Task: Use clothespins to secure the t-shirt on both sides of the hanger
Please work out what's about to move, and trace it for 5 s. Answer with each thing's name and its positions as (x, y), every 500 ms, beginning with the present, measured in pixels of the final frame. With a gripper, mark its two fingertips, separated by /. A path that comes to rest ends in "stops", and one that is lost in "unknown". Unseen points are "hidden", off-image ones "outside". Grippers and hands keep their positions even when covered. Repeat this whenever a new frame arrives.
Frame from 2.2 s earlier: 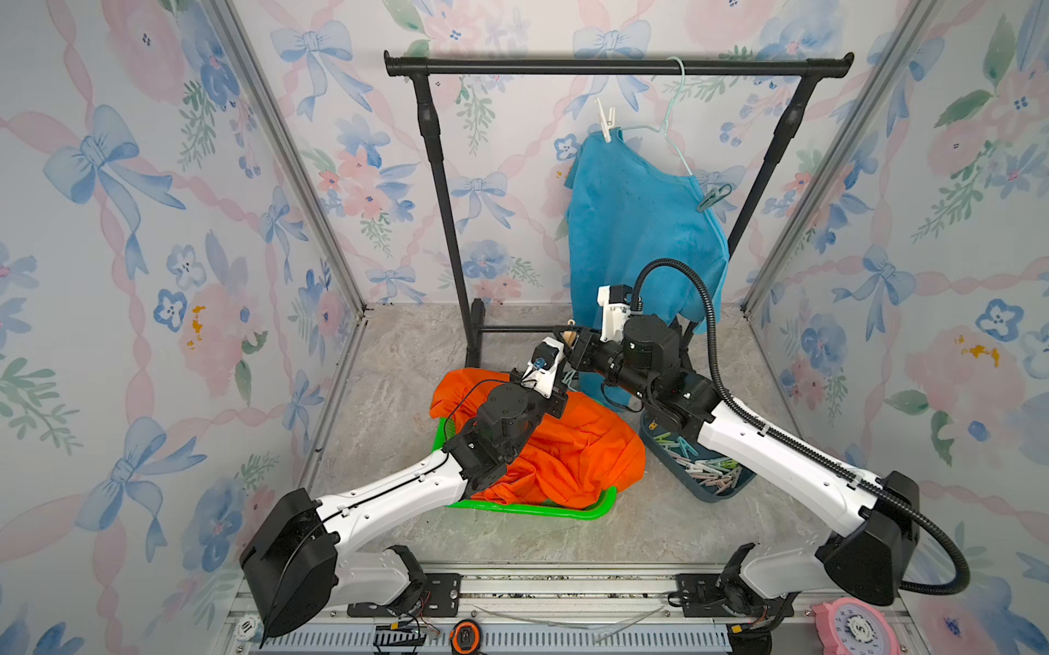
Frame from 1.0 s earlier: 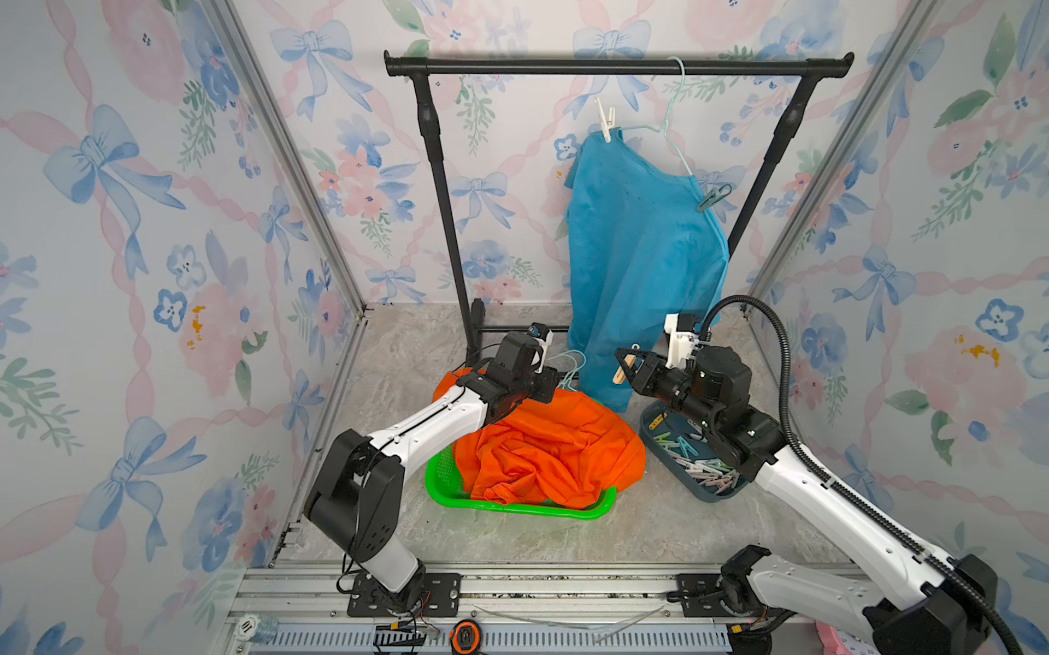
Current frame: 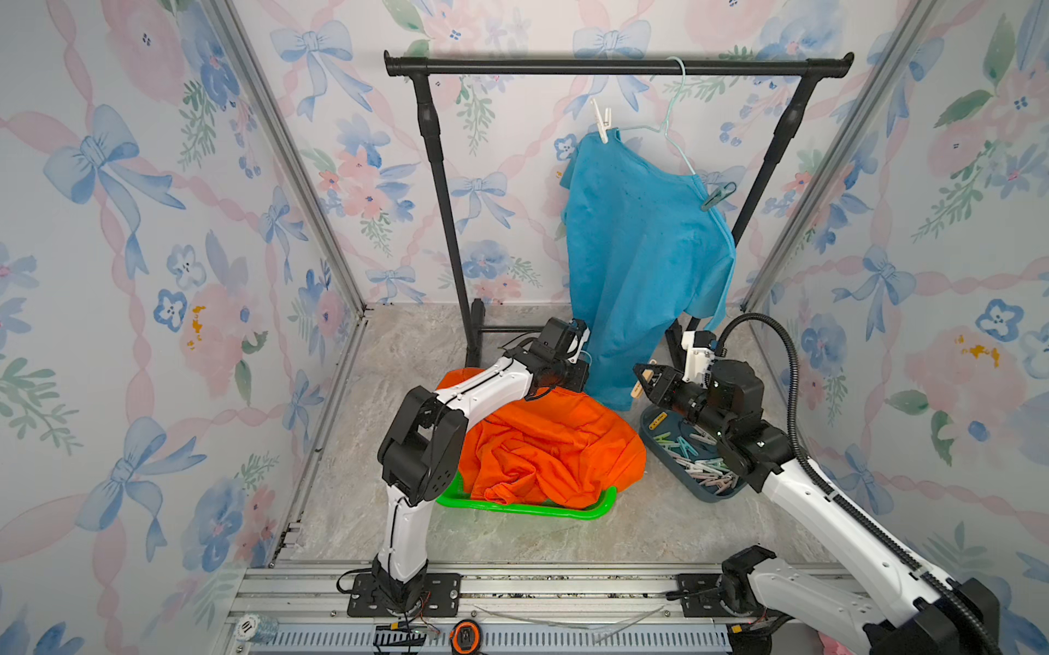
beige clothespin: (641, 383) (644, 383) (641, 383) (627, 359) (607, 330) (597, 330) (601, 340) (609, 348) (617, 356) (621, 348) (610, 335)
orange t-shirt: (543, 442) (542, 442) (541, 440) (537, 434) (533, 426) (527, 413) (524, 407) (524, 404) stops
pale wire hanger: (556, 388) (557, 387) (554, 378) (537, 362) (521, 344) (522, 325) (524, 316) (521, 309) (520, 304) stops
robot's left gripper: (579, 374)/(589, 377) (583, 376)/(589, 378) (580, 363)/(582, 364) (553, 348)/(555, 349) (540, 322)/(542, 323) (546, 292)/(548, 293) (551, 284)/(553, 285) (546, 272)/(549, 274) (544, 267)/(546, 268) stops
robot's right gripper: (636, 366)/(642, 369) (640, 366)/(646, 368) (636, 367)/(642, 369) (629, 344)/(633, 344) (598, 307)/(601, 306) (585, 312)/(587, 310) (590, 323)/(591, 321) (599, 329)/(600, 327) (608, 339)/(609, 336) (614, 338)/(615, 335) (597, 313)/(598, 311)

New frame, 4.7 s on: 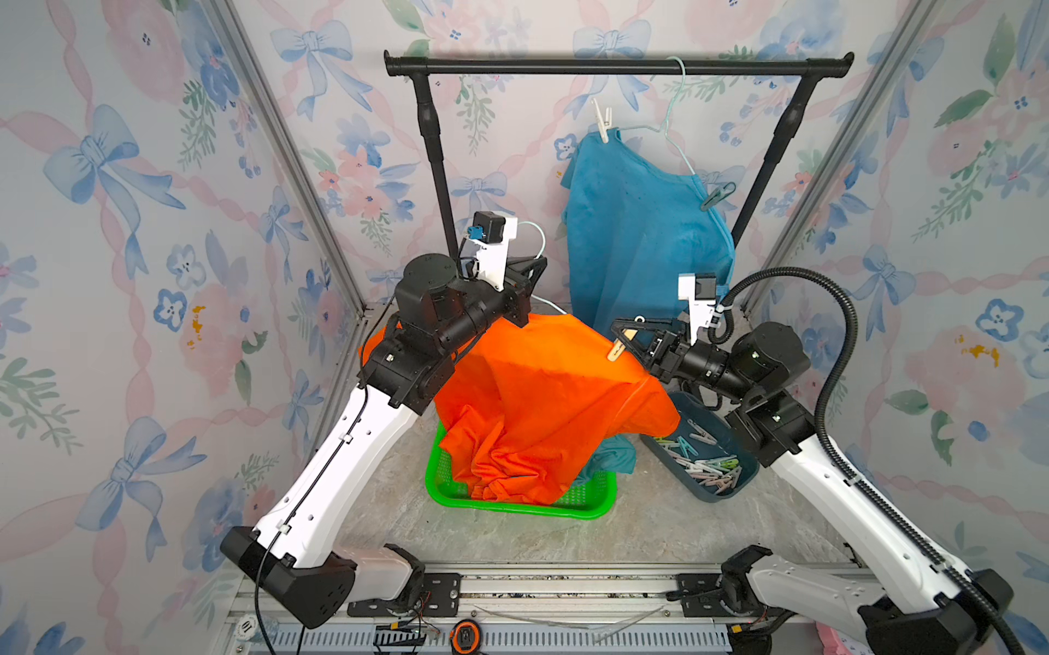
beige clothespin: (621, 344) (605, 331) (605, 337) (594, 391) (589, 411) (587, 421) stops
orange t-shirt: (524, 398) (523, 396) (526, 405) (536, 438) (536, 448) stops
pale wire hanger: (518, 298) (516, 300) (518, 315) (519, 373) (517, 397) (517, 408) stops
robot's left gripper: (543, 260)/(545, 262) (542, 261)/(544, 262) (542, 273)/(545, 275) (534, 356)/(536, 356) (525, 385)/(539, 386) (506, 375)/(526, 378) (489, 381)/(511, 386) stops
robot's right gripper: (612, 325)/(614, 323) (595, 312)/(596, 310) (595, 327)/(604, 312) (649, 362)/(668, 357) (669, 402)/(700, 417) (675, 417)/(698, 429) (677, 428)/(700, 437) (672, 437)/(695, 446) (670, 430)/(685, 436) (675, 438)/(690, 444) (680, 437)/(688, 440)

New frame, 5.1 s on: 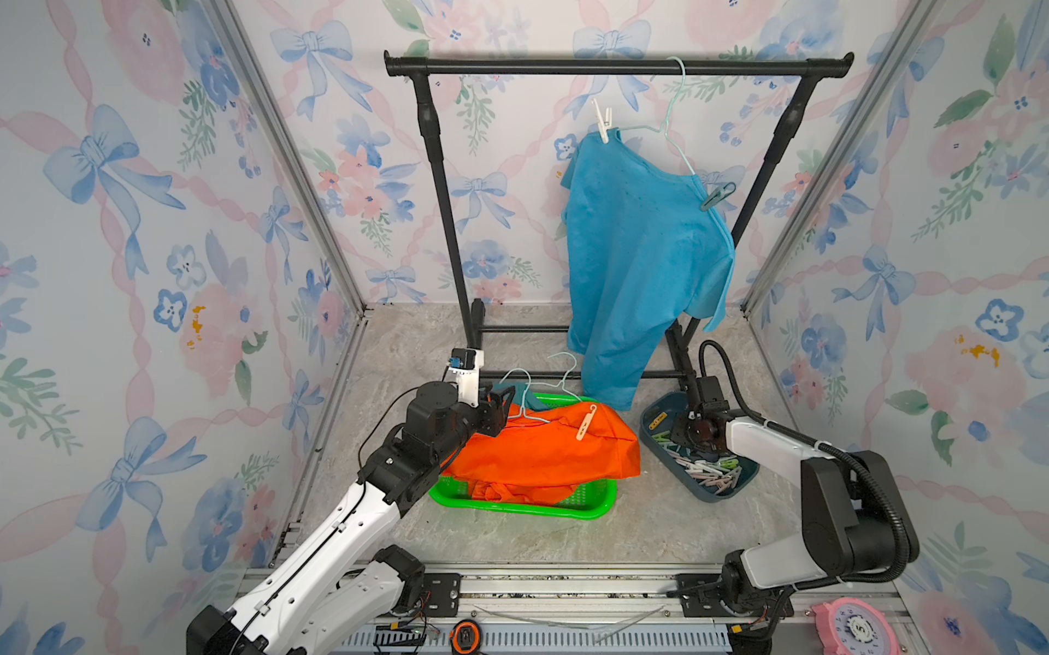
teal clothespin: (688, 442) (693, 434) (657, 376) (640, 326) (637, 306) (636, 304) (634, 303) (629, 306) stops
robot's left gripper: (492, 385)/(513, 390) (514, 390)/(530, 396) (560, 388)/(576, 400) (582, 369)/(601, 386) (614, 319)/(635, 336) (627, 304)/(642, 317) (628, 299)/(640, 309) (637, 305)/(652, 323) (613, 306)/(632, 330) (620, 300)/(635, 318) (623, 299)/(638, 316)
robot's right gripper: (681, 435)/(688, 437) (683, 408)/(689, 410) (660, 358)/(664, 360) (647, 311)/(645, 315) (647, 291)/(643, 296) (643, 291)/(639, 295) (642, 290)/(638, 294) (635, 293)/(631, 297) (636, 290)/(632, 294) (631, 291)/(627, 296) (627, 293)/(623, 297)

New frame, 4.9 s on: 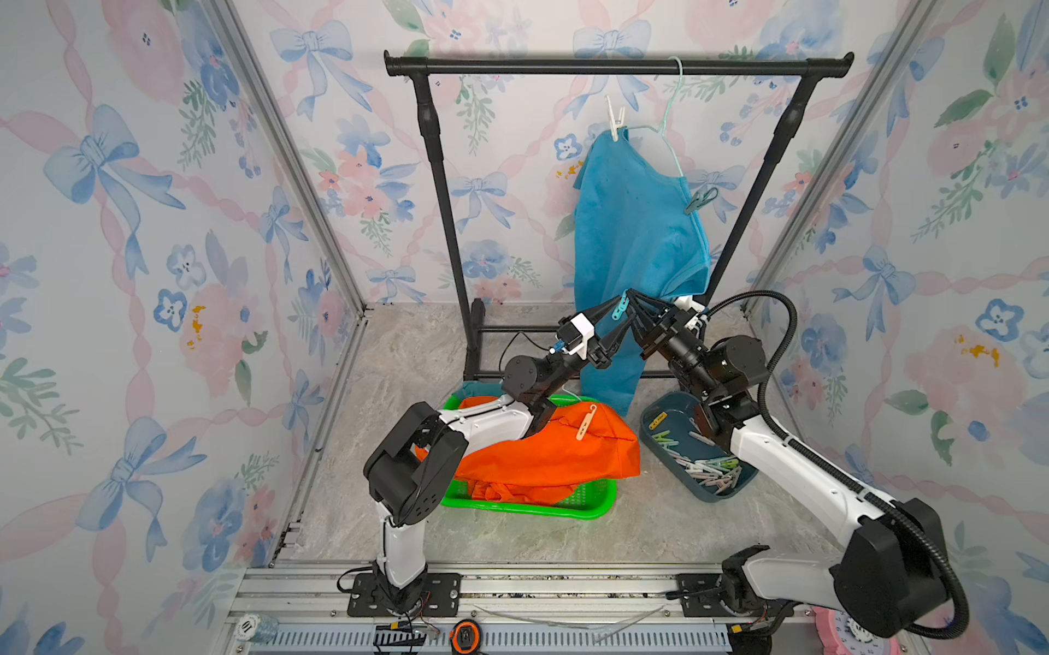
teal clothespin: (621, 306) (621, 306) (620, 307) (620, 308) (620, 307) (621, 306) (620, 306) (622, 308) (603, 317) (582, 329) (581, 326)
robot's left gripper: (623, 300)/(638, 317) (619, 300)/(630, 310) (612, 312)/(623, 323) (612, 310)/(626, 323) (615, 311)/(630, 326) (617, 311)/(626, 320) (618, 312)/(625, 318) (618, 313)/(623, 318) (591, 310)/(596, 315) (576, 332)/(581, 336) (574, 330)/(579, 334)
robot's right gripper: (627, 293)/(623, 297) (626, 294)/(622, 298) (626, 294)/(622, 299) (626, 294)/(623, 299) (627, 294)/(623, 298) (628, 293)/(624, 298) (629, 293)/(625, 298) (637, 290)/(623, 308) (666, 308)/(667, 323) (604, 332)/(620, 325) (589, 325)/(601, 318)

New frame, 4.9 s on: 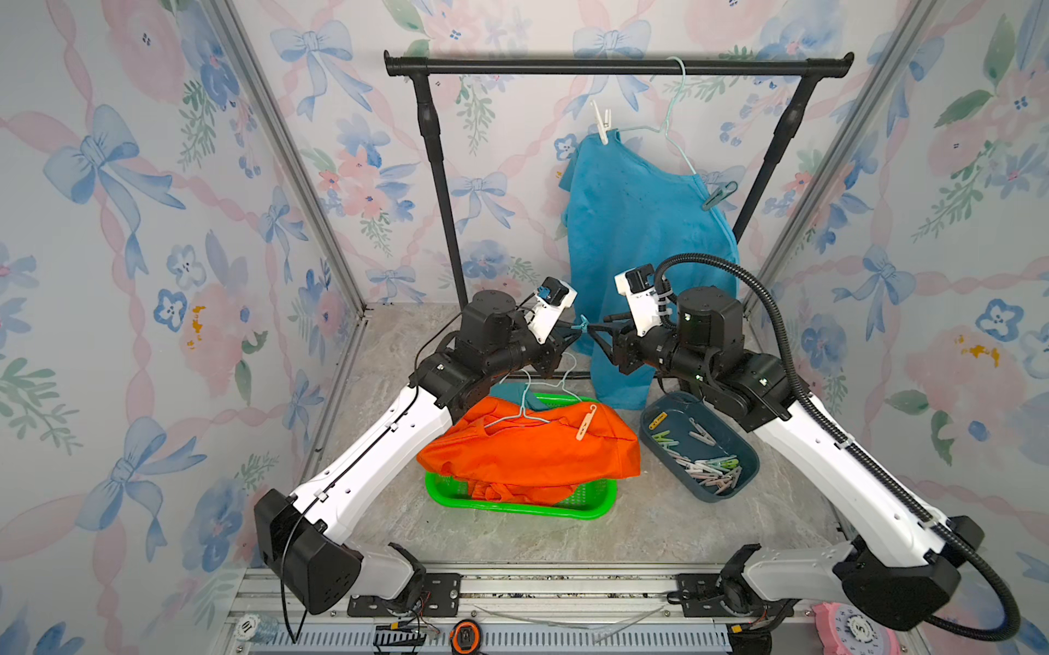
robot's left gripper: (575, 329)/(579, 333) (577, 326)/(581, 331) (578, 327)/(582, 331) (576, 323)/(584, 331) (558, 339)/(578, 360) (560, 323)/(575, 338) stops
robot's right gripper: (589, 328)/(603, 320) (582, 322)/(590, 317) (582, 316)/(587, 313) (586, 313)/(587, 313) (584, 311)/(585, 311) (576, 312)/(576, 311) (578, 310)/(578, 310) (582, 312)/(583, 312) (579, 321)/(601, 317) (559, 321)/(578, 316) (564, 316)/(577, 312)

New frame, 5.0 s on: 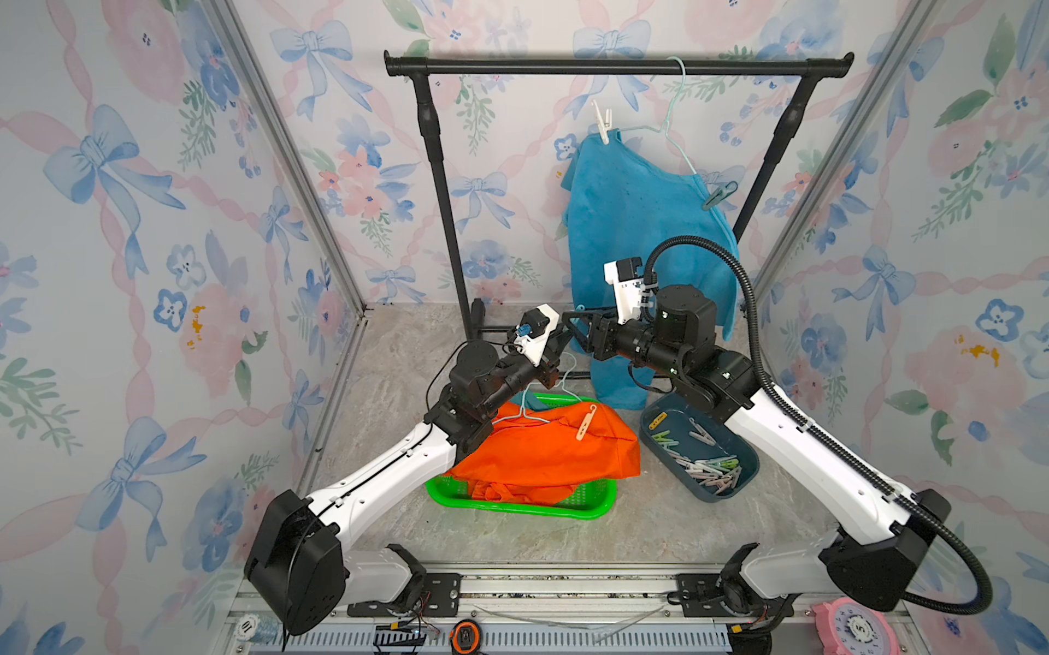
beige clothespin: (587, 421) (587, 421) (587, 421) (587, 421) (587, 421) (587, 421) (585, 416) (554, 363) (491, 261) (469, 225) (479, 226)
teal clothespin: (575, 319) (573, 321) (572, 323) (586, 337) (597, 351) (601, 355) (606, 355) (613, 349) (621, 338) (600, 329) (557, 330)
orange t-shirt: (536, 452) (536, 452) (536, 452) (536, 452) (536, 452) (536, 452) (534, 450) (517, 429) (484, 387) (484, 367) (496, 371)
pale wire hanger: (518, 408) (518, 408) (518, 408) (518, 408) (518, 408) (518, 408) (516, 403) (490, 371) (437, 314) (442, 295) (473, 295)
robot's left gripper: (570, 325)/(575, 330) (571, 326)/(576, 330) (563, 319)/(583, 336) (527, 331)/(538, 335) (515, 388)/(528, 390) (522, 401)/(532, 402) (530, 402)/(531, 402) (508, 365)/(510, 365) (429, 289)/(431, 289) (419, 268)/(420, 266) (460, 274)/(461, 272)
robot's right gripper: (564, 316)/(577, 312) (566, 308)/(575, 306) (569, 307)/(574, 305) (583, 314)/(588, 314) (604, 337)/(609, 336) (608, 341)/(612, 341) (611, 343)/(615, 343) (620, 340)/(624, 339) (630, 324)/(634, 323) (622, 310)/(626, 310) (561, 314)/(564, 314)

